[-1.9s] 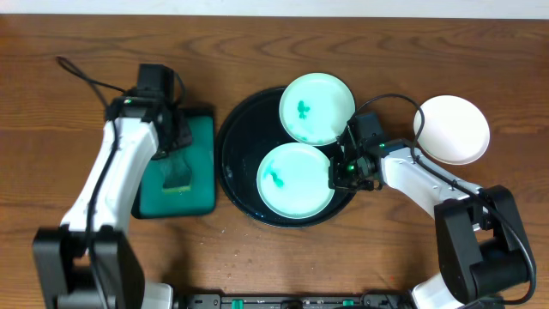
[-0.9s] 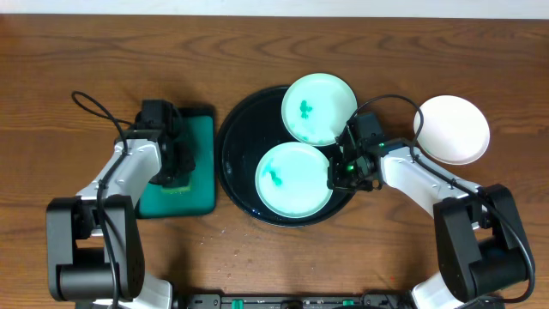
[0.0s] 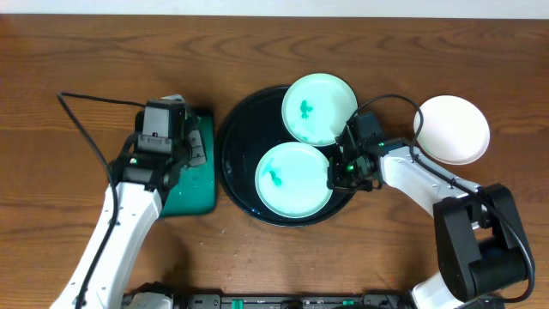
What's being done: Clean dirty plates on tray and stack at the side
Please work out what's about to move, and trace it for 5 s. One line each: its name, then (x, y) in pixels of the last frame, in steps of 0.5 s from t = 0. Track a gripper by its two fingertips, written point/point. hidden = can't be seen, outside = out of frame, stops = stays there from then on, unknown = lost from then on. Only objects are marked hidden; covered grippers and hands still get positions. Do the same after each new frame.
mint green plate: (294, 180) (294, 180) (293, 180) (293, 180) (293, 180) (293, 181) (293, 181) (295, 182) (289, 186) (284, 189) (283, 188)
green and yellow sponge: (178, 153) (175, 148) (175, 190) (182, 176) (238, 171) (262, 172) (276, 175) (303, 181) (303, 192) (283, 193) (262, 186)
robot's left gripper: (184, 142)/(187, 141) (174, 136)/(177, 136) (171, 183)/(173, 182) (171, 169)/(174, 168) (238, 166)/(240, 166) (270, 166)/(273, 166) (281, 172)/(283, 172) (323, 179)/(325, 179) (308, 196)/(310, 196) (272, 193)/(274, 193) (248, 184)/(251, 185)
robot's right gripper: (329, 185)/(329, 185) (329, 185)/(329, 185) (328, 185)/(328, 185) (328, 184)/(328, 184) (327, 184)/(327, 184) (327, 184)/(327, 184) (327, 185)/(327, 185) (329, 186)/(329, 186) (324, 193)/(324, 193) (320, 194)/(320, 194) (319, 194)/(319, 194)

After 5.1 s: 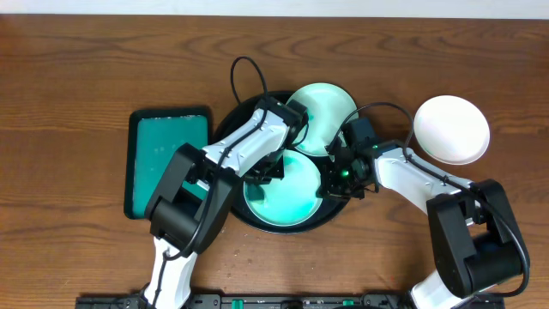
mint green plate: (283, 188) (283, 186) (284, 188) (283, 189) (283, 190) (283, 190) (288, 189) (299, 203) (303, 212) (300, 177) (302, 146)
green and yellow sponge: (257, 185) (262, 175) (255, 163) (198, 142) (173, 150) (175, 158) (176, 162) stops
robot's left gripper: (247, 183)/(249, 183) (258, 170)/(260, 170) (261, 159)/(263, 159) (185, 134)/(188, 133) (168, 148)/(170, 148) (158, 155)/(182, 148) (162, 137)/(196, 127) (169, 143)/(207, 135) (166, 155)/(204, 147) stops
robot's right gripper: (319, 194)/(319, 194) (319, 195)/(319, 195) (320, 195)/(320, 195) (320, 195)/(320, 195) (320, 195)/(320, 195) (320, 195)/(320, 195) (320, 193)/(320, 193) (341, 195)/(341, 195) (331, 223)/(331, 223) (325, 164)/(325, 164) (342, 135)/(342, 135)

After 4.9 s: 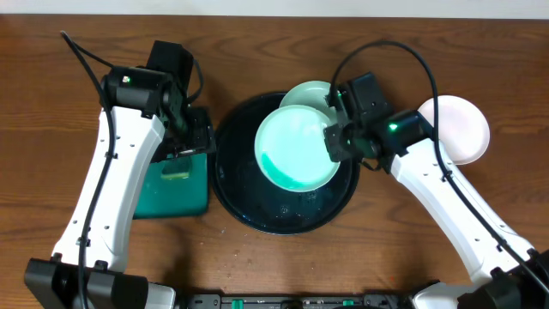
mint green plate: (298, 149) (314, 139) (313, 134) (314, 129) (316, 129) (297, 144) (296, 152) (369, 115) (405, 112) (428, 120) (451, 129)
robot's right gripper: (337, 138)/(337, 138) (348, 121)/(348, 121) (326, 114)/(326, 114) (320, 112)/(320, 112) (321, 111)/(321, 111) (303, 127)/(303, 127) (321, 141)/(321, 141) (397, 117)/(397, 117) (493, 138)/(493, 138) (485, 154)/(485, 154) (475, 139)/(489, 161)

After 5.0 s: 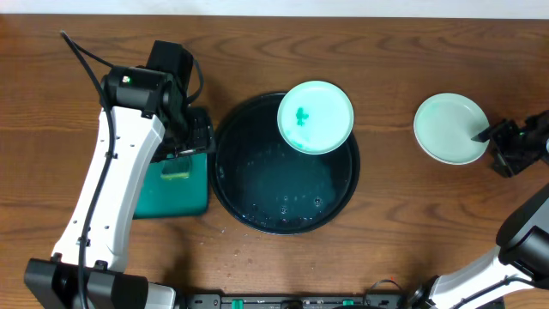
mint green plate: (316, 118) (316, 118) (316, 118) (315, 118) (312, 120) (299, 142) (293, 161) stops
robot's left gripper: (165, 155)/(204, 148) (165, 155)/(204, 148) (166, 155)/(204, 148) (165, 155)/(204, 148) (166, 155)/(204, 148) (166, 153)/(205, 145) (164, 149)/(201, 142) (150, 143)/(178, 133) (167, 155)/(188, 148) (157, 154)/(175, 147) (166, 158)/(177, 154)
robot's right gripper: (475, 139)/(489, 161) (412, 113)/(429, 125) (356, 95)/(380, 99) (339, 109)/(354, 113) (344, 112)/(344, 112) (325, 136)/(325, 136) (329, 151)/(329, 151) (328, 160)/(328, 160) stops

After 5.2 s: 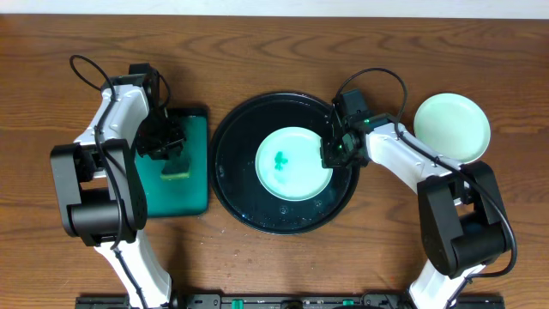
green and yellow sponge: (176, 163) (176, 163) (169, 150) (160, 132) (140, 106) (147, 137) (174, 157) (232, 149) (278, 167) (283, 172) (309, 177)
robot's left gripper: (168, 158)/(176, 154) (172, 155)/(173, 155) (165, 144)/(167, 143) (154, 129)/(156, 129) (128, 109)/(130, 108) (139, 135)/(140, 134) (166, 150)/(168, 150) (221, 146)/(223, 146) (277, 160)/(279, 160) (287, 166)/(288, 165) (312, 171)/(314, 170)

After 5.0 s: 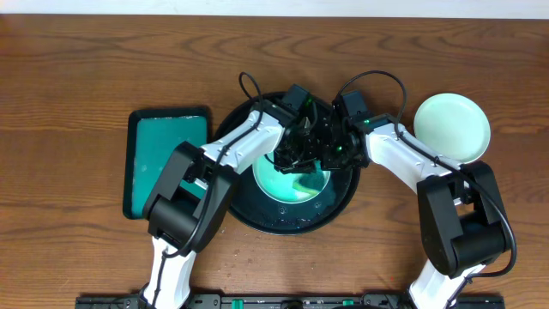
mint green plate: (292, 167) (281, 165) (279, 165) (279, 169) (279, 170) (279, 170) (279, 171) (275, 172) (281, 163) (315, 163) (341, 184)
green and yellow sponge: (309, 177) (269, 169) (251, 163) (228, 156) (185, 152) (181, 162) (177, 172) (174, 179) stops
robot's left gripper: (312, 171)/(314, 170) (263, 164)/(265, 163) (240, 156)/(242, 156) (223, 150)/(224, 150) (177, 144)/(179, 144) (165, 158)/(166, 157) (158, 175)/(184, 163) (155, 161)/(191, 146) (156, 169)/(194, 154) (156, 174)/(194, 159) (156, 173)/(195, 159)
robot's right gripper: (325, 164)/(325, 164) (317, 168)/(317, 168) (316, 169)/(316, 169) (315, 170)/(315, 170) (315, 170)/(315, 170) (315, 170)/(315, 170) (315, 170)/(315, 170) (312, 172)/(312, 172) (307, 154)/(307, 154) (370, 186)/(370, 186) (377, 170)/(377, 170)

